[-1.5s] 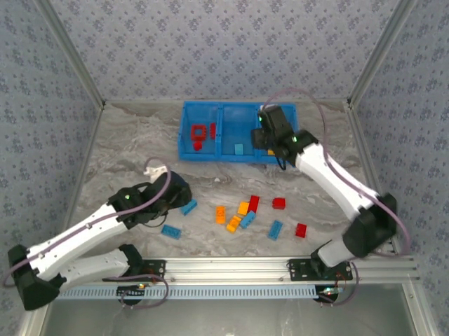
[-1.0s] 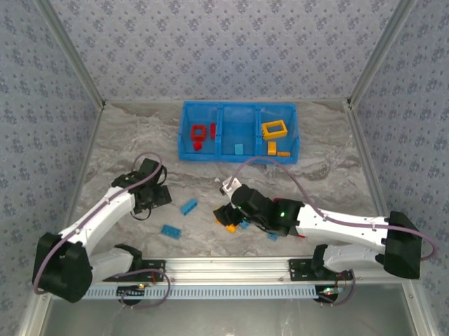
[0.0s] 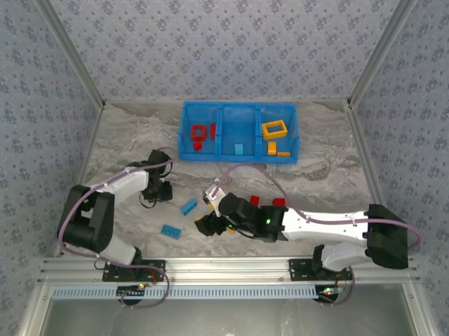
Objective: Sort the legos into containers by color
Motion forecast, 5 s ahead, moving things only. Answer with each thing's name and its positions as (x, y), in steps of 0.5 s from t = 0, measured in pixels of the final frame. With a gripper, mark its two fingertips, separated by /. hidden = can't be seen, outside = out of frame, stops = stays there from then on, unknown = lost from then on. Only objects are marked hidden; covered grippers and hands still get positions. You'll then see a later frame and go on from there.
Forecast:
small teal lego brick: (163, 200) hidden hidden hidden hidden hidden (229, 150) stops
robot's left gripper: (159, 199)/(167, 198) (198, 166)/(206, 166) (233, 144)/(241, 145) (228, 147)/(236, 148) (226, 148)/(238, 150) (213, 142)/(227, 142) (166, 195)/(180, 195) (158, 209)/(170, 209) (166, 210)/(178, 210) (213, 190)/(225, 192) (234, 181)/(248, 184)
robot's right gripper: (197, 219)/(210, 207) (234, 184)/(253, 177) (264, 172)/(284, 170) (262, 173)/(282, 171) (260, 175)/(280, 173) (247, 186)/(265, 182) (214, 212)/(233, 209) (213, 214)/(225, 213) (219, 212)/(226, 212) (268, 161)/(275, 161) (272, 141)/(279, 142)

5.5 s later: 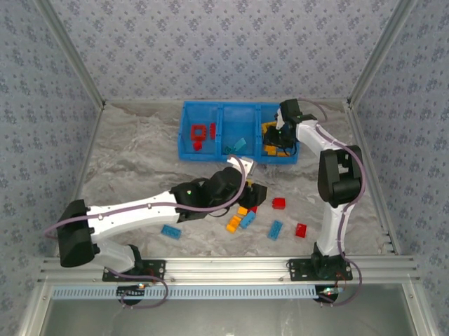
long red lego brick: (253, 204) (253, 204) (253, 204) (253, 203) (253, 201) (252, 199) (209, 148) (201, 141) (208, 143) stops
robot's left gripper: (250, 184)/(264, 189) (251, 185)/(265, 190) (243, 191)/(258, 196) (249, 194)/(263, 198) (248, 199)/(260, 203) (251, 198)/(257, 201) (207, 143)/(215, 142) (198, 135)/(205, 133) (202, 137)/(211, 135) (197, 129)/(208, 126) (186, 139)/(200, 137)
robot's right gripper: (266, 142)/(272, 144) (265, 142)/(275, 145) (272, 135)/(283, 136) (283, 210)/(294, 208) (278, 215)/(291, 213) (280, 214)/(293, 212) (242, 194)/(257, 190) (204, 166)/(221, 160) (201, 166)/(219, 159) (210, 165)/(228, 159) (231, 175)/(249, 172)

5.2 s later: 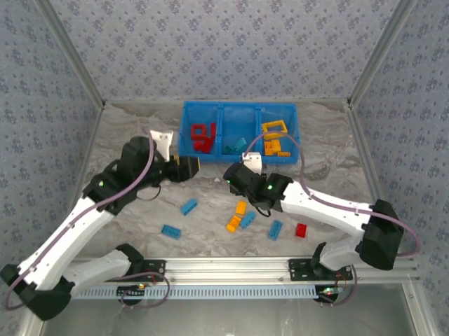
yellow-orange lego brick: (241, 208) (241, 208) (241, 208) (244, 201) (275, 159) (279, 144) (283, 144) (287, 141) stops
robot's left gripper: (183, 160)/(198, 161) (194, 209)/(207, 215) (198, 207)/(212, 213) (200, 207)/(214, 213) (227, 187)/(242, 193) (241, 181)/(256, 188) (243, 181)/(258, 188) (224, 185)/(239, 191) (184, 196)/(201, 198) (176, 204)/(193, 208) (185, 207)/(192, 209)
robot's right gripper: (237, 179)/(254, 179) (237, 198)/(253, 200) (236, 203)/(248, 205) (240, 201)/(248, 203) (282, 152)/(290, 154) (283, 139)/(289, 139) (278, 143)/(290, 142) (276, 120)/(290, 121) (244, 177)/(260, 172) (223, 222)/(234, 211) (219, 219)/(231, 210)

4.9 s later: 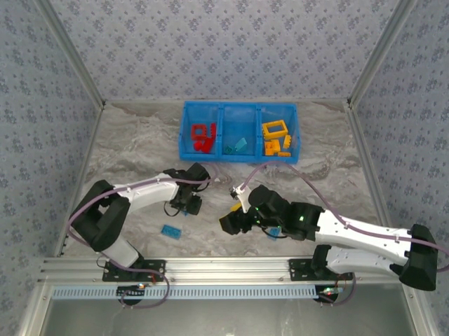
long blue lego brick: (188, 207) hidden hidden (245, 146) stops
robot's left gripper: (183, 206)/(193, 209) (201, 188)/(206, 190) (242, 144)/(247, 145) (243, 142)/(248, 142) (242, 144)/(252, 144) (237, 138)/(247, 138) (209, 156)/(221, 156) (187, 189)/(201, 190) (185, 197)/(198, 199) stops
robot's right gripper: (220, 220)/(231, 210) (225, 203)/(238, 195) (241, 159)/(259, 154) (245, 156)/(263, 152) (247, 158)/(265, 154) (250, 161)/(269, 158) (254, 170)/(271, 169) (238, 215)/(255, 218) (232, 225)/(248, 232) (225, 226)/(238, 233) (228, 227)/(234, 230)

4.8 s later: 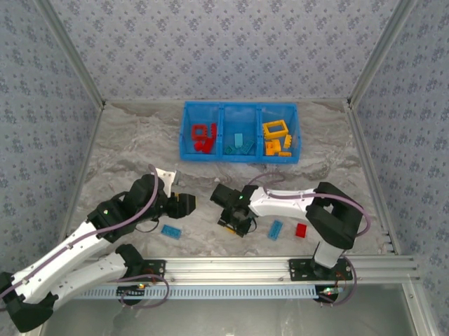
orange stepped lego brick: (234, 225) (225, 219) hidden hidden (284, 147) stops
robot's left gripper: (181, 198)/(195, 200) (181, 198)/(194, 199) (199, 198)/(212, 201) (240, 185)/(254, 191) (252, 192)/(265, 200) (245, 194)/(259, 205) (176, 219)/(192, 213) (160, 235)/(172, 219) (166, 235)/(174, 222) (171, 232)/(174, 225) (200, 173)/(206, 168)
robot's right gripper: (226, 225)/(236, 232) (220, 221)/(225, 224) (242, 182)/(248, 185) (283, 151)/(289, 152) (285, 150)/(290, 151) (277, 141)/(291, 143) (240, 180)/(255, 173) (216, 221)/(228, 206) (207, 228)/(218, 212) (206, 225)/(217, 210) (231, 163)/(252, 154)

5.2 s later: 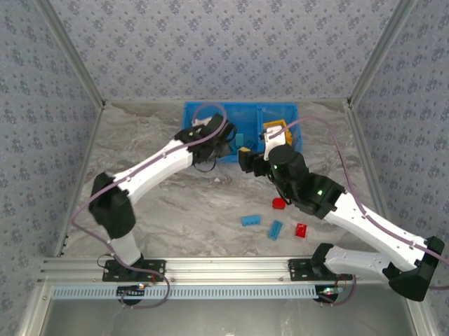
robot's left gripper: (214, 151)/(221, 148) (235, 132)/(242, 131) (229, 135)/(238, 135) (230, 135)/(243, 133) (224, 130)/(240, 129) (215, 169)/(230, 171) (197, 190)/(211, 194) (190, 189)/(205, 193) (191, 189)/(205, 193) (202, 179)/(217, 182) (212, 162)/(228, 165)
robot's right gripper: (243, 149)/(267, 144) (253, 146)/(276, 144) (261, 152)/(282, 153) (264, 154)/(285, 155) (271, 158)/(292, 159) (263, 188)/(281, 188) (248, 227)/(265, 214) (249, 225)/(262, 213) (249, 218)/(255, 213) (245, 160)/(251, 159) (231, 131)/(236, 131)

